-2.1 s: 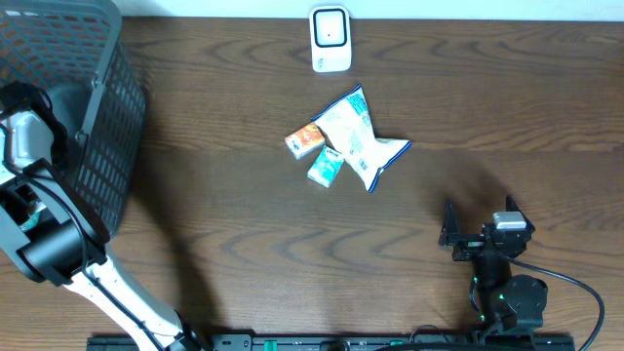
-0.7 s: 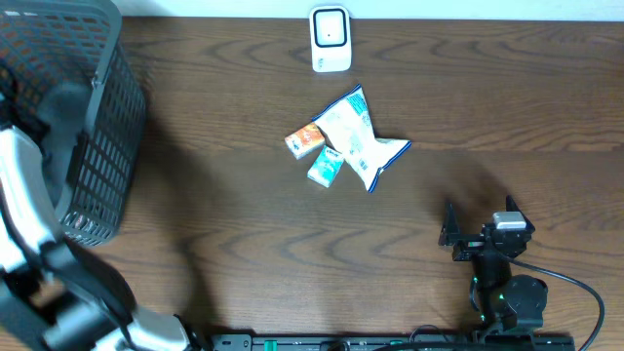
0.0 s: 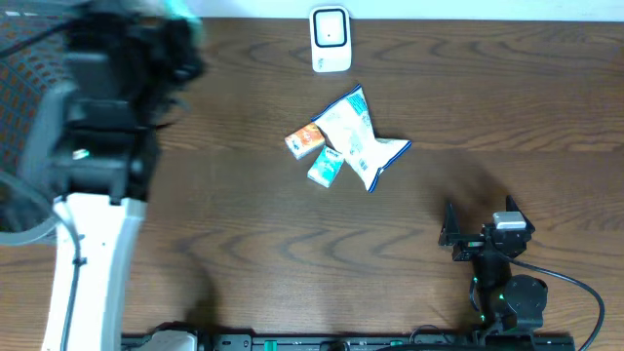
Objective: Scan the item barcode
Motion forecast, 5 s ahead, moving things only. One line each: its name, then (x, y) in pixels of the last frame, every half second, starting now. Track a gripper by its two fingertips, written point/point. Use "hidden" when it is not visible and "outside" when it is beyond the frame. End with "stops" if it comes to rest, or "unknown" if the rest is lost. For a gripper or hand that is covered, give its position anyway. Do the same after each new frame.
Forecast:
teal soft wrapper packet: (175, 16) (286, 122) stops
robot's left gripper: (191, 24)/(194, 23) (305, 101)/(308, 101) (283, 112)/(294, 111) (236, 88)/(264, 84) (13, 60)/(51, 34) outside outside outside/(20, 164) (11, 211)/(64, 203) (49, 232)/(93, 224) (69, 246)/(108, 241)

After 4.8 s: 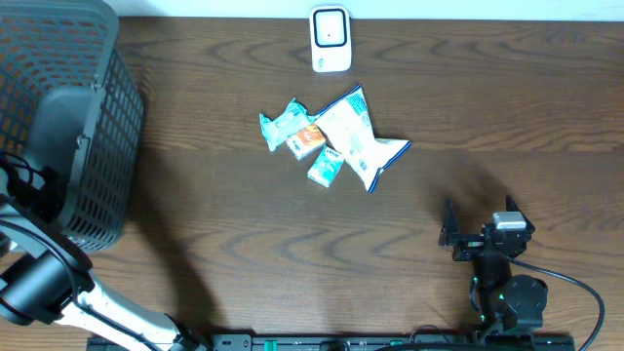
small dark box with round label: hidden hidden hidden hidden (57, 203) hidden hidden hidden hidden (272, 175) (272, 175)
robot's left gripper: (63, 242)/(103, 236) (60, 239)/(102, 236) (63, 235)/(95, 233) (64, 232)/(91, 226) (16, 144)/(45, 138) outside (231, 38)/(256, 42) (223, 129)/(252, 131) (245, 153)/(272, 159) (247, 164)/(288, 174) (233, 145)/(281, 158)

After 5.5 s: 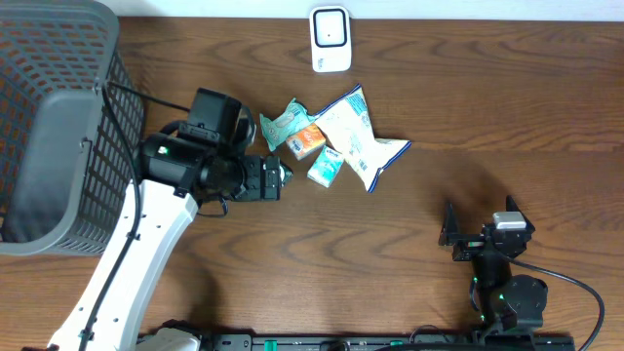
robot's left gripper: (230, 184)/(280, 184) (212, 184)/(263, 182) (177, 185)/(232, 181) (174, 185)/(228, 181) stops
robot's right gripper: (449, 200)/(503, 197) (449, 200)/(503, 197) (449, 200)/(503, 197) (449, 200)/(503, 197) (433, 203)/(479, 195) (443, 203)/(474, 186) (460, 191)/(499, 174) (433, 136)/(479, 120) (373, 97)/(421, 80) (360, 106)/(388, 97) (367, 115)/(367, 115)

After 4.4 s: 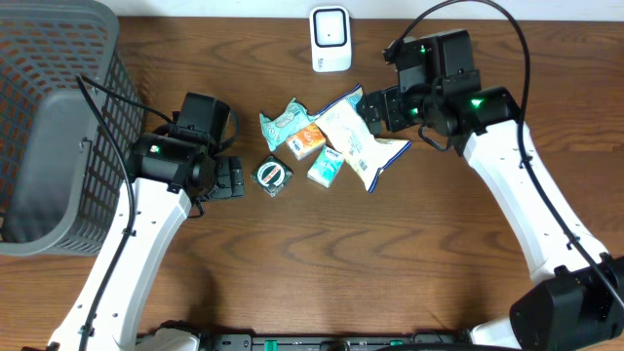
white snack bag with blue edges: (360, 138) (360, 138) (370, 140) (377, 141) (377, 141) (378, 142) (378, 142) (379, 140) (383, 150) stops
robot's right gripper: (357, 107)/(401, 94) (368, 107)/(368, 107) (380, 154)/(380, 154) (404, 149)/(404, 149) (393, 122)/(393, 122) (417, 159)/(417, 159) (390, 100)/(390, 100) (370, 130)/(370, 130) (382, 124)/(385, 124) (392, 132)/(392, 132) (405, 168)/(405, 168)

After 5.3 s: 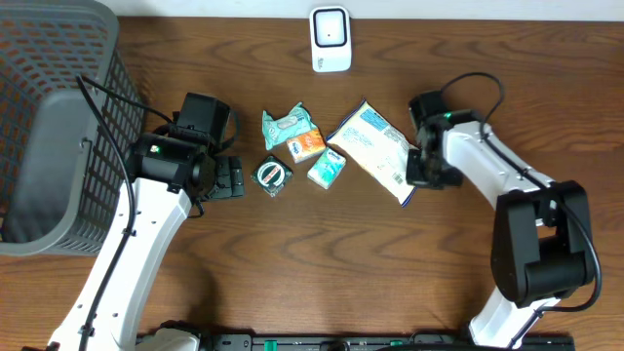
white snack bag with blue edges: (382, 151) (382, 151) (383, 152) (385, 154) (385, 155) (385, 155) (385, 155) (385, 155) (367, 166) (363, 169) (363, 169)
robot's right gripper: (429, 182)/(429, 182) (399, 109)/(399, 109) (360, 134)/(360, 134) (390, 138)/(395, 138) (404, 168)/(404, 168) (413, 136)/(444, 141) (389, 124)/(435, 117) (382, 147)/(416, 136) (358, 177)/(383, 173) (378, 153)/(412, 158) (368, 157)/(388, 159)

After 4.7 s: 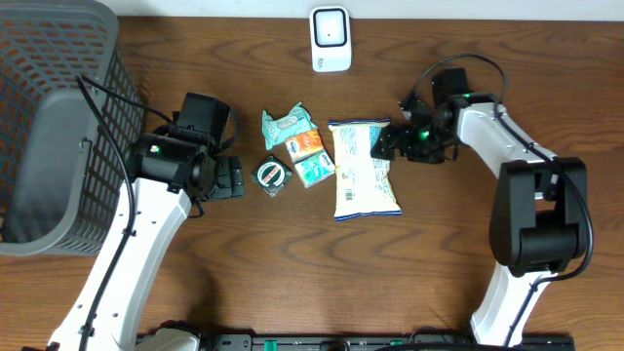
white snack bag with blue edges: (363, 169) (363, 169) (360, 151) (359, 125) (354, 108) (350, 91) (346, 85) (342, 87) stops
robot's right gripper: (372, 153)/(406, 157) (365, 158)/(374, 159) (358, 141)/(358, 141) (369, 94)/(369, 94) (361, 68)/(361, 68) (357, 70)/(357, 70) (349, 74)/(349, 74) stops

